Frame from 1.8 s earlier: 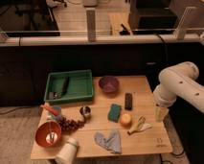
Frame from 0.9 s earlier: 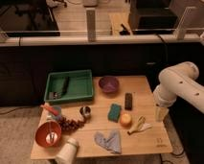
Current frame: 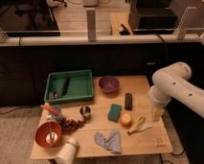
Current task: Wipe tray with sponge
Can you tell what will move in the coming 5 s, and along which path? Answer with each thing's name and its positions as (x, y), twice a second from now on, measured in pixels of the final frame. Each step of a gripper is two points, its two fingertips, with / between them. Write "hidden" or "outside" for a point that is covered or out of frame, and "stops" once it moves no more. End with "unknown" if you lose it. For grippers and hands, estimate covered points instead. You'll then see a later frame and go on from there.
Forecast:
robot's right gripper: (154, 119)/(147, 96) (148, 119)/(139, 96) (140, 118)/(130, 96) (134, 116)/(123, 95) (131, 115)/(119, 96) (128, 115)/(115, 97) (126, 115)/(112, 97) (124, 115)/(110, 98) (121, 113)/(107, 97) (117, 110)/(105, 98) (116, 109)/(101, 96)

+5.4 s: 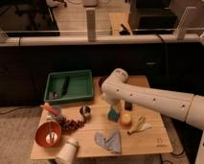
robot's right gripper: (117, 110)/(100, 97) (116, 110)/(99, 98) (115, 111)/(98, 100) (114, 112)/(97, 101) (111, 113)/(94, 103) (109, 114)/(92, 104) (109, 114)/(91, 104) (111, 111)/(93, 102) (116, 111)/(98, 103) (118, 112)/(99, 105) (119, 113)/(100, 107)

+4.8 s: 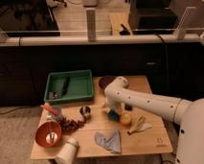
green sponge: (114, 113) (114, 113) (112, 112) (112, 111) (108, 105) (105, 99) (102, 93) (102, 92) (103, 90) (103, 89) (101, 87)
robot's right gripper: (118, 113)/(100, 106) (118, 113)/(103, 107) (116, 113)/(103, 108) (112, 112)/(105, 109) (110, 110)/(107, 108) (110, 102)/(108, 101) (103, 93)/(100, 92) (103, 92)/(101, 91) (101, 90)/(99, 90) (102, 89)/(100, 88) (101, 87)/(99, 86)

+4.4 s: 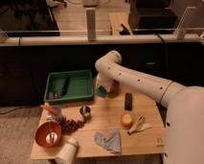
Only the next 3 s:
green sponge: (103, 89) (102, 88) (100, 86) (98, 85) (95, 83) (88, 81) (83, 82)
robot's right gripper: (102, 89)/(100, 88) (101, 87)/(99, 87) (101, 86)/(98, 85) (98, 84)/(96, 84) (93, 82)/(91, 82) (86, 81)/(84, 80) (82, 81)/(79, 81)

